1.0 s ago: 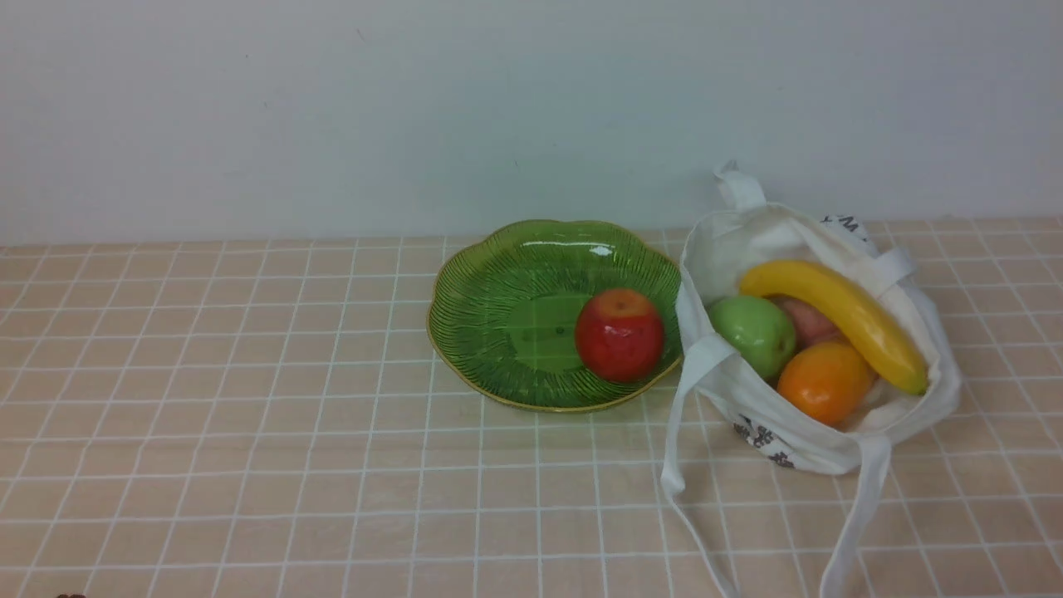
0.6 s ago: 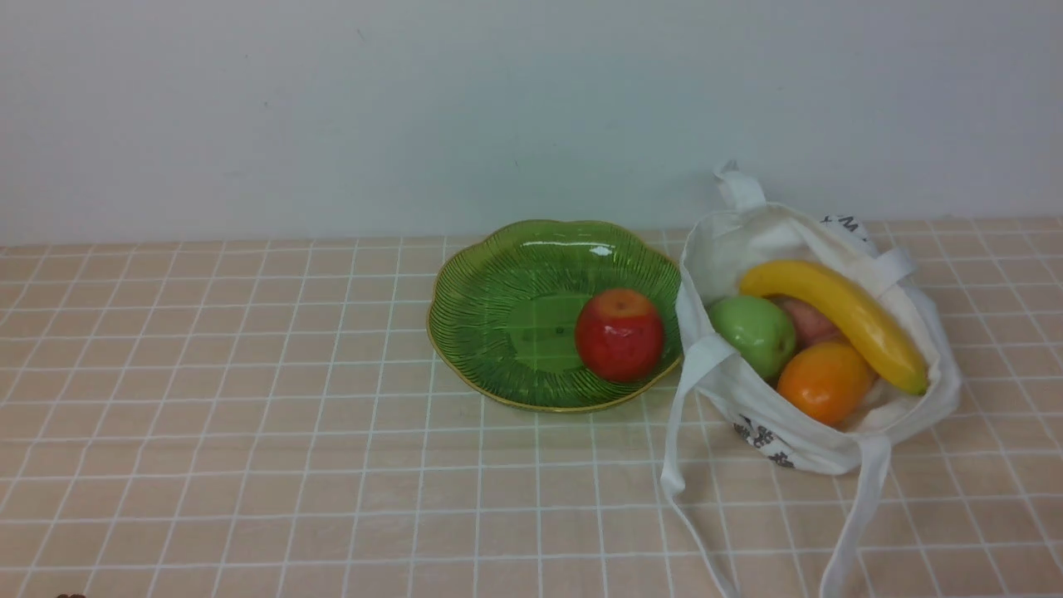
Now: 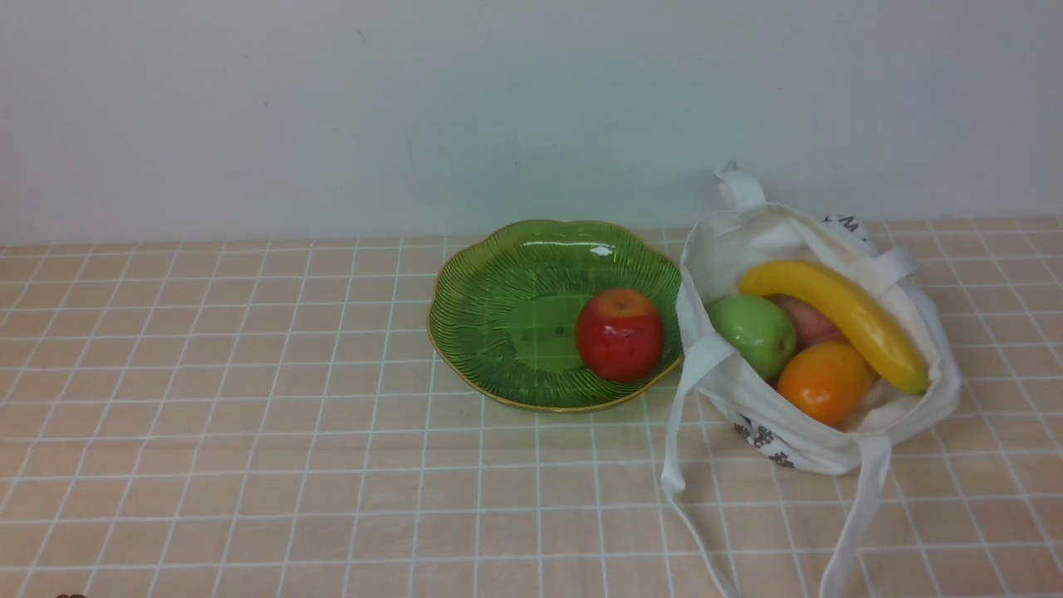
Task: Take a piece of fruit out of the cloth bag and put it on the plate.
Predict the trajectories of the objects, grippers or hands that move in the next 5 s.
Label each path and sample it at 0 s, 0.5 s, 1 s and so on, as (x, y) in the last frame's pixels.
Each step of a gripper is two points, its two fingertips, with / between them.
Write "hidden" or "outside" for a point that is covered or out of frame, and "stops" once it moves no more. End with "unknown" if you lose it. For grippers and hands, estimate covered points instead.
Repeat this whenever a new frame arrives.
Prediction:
yellow banana: (845, 312) (845, 312) (845, 312) (845, 312) (845, 312) (845, 312) (846, 312) (847, 312) (846, 306) (823, 251) (750, 169)
robot's right gripper: outside outside outside outside outside (955, 464)/(955, 464) (839, 285)/(841, 285) (833, 276)/(878, 263) (816, 323)/(865, 307) (846, 265)/(884, 252) (702, 184)/(738, 177)

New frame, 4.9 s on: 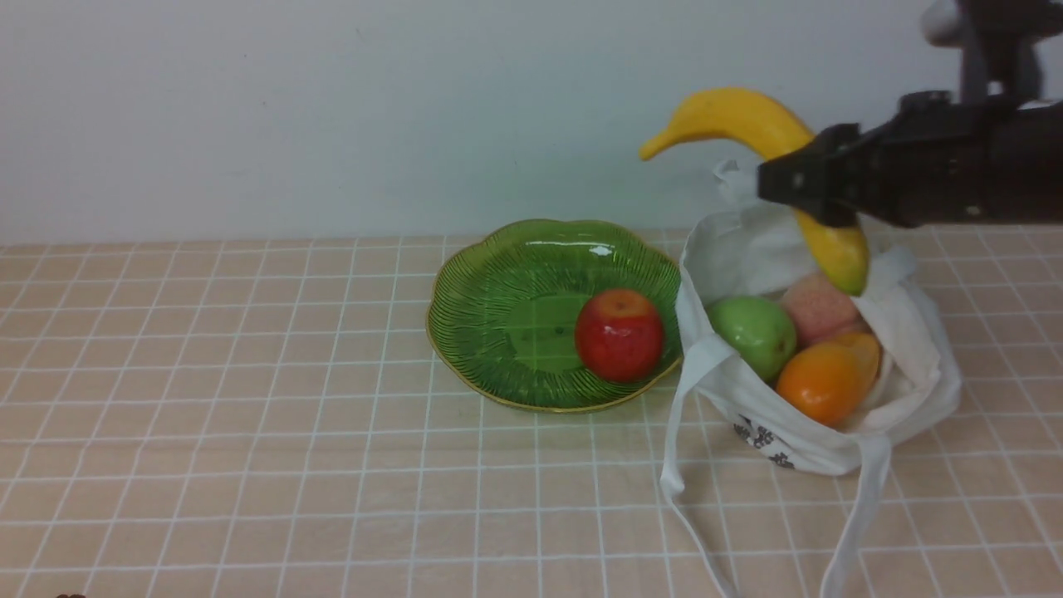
yellow banana: (782, 163) (620, 196) (571, 265) (564, 281) stops
robot's right gripper: (772, 178)/(810, 174) (587, 211)/(619, 203) (570, 210)/(631, 194) (721, 94)/(742, 86) outside outside outside outside outside outside outside

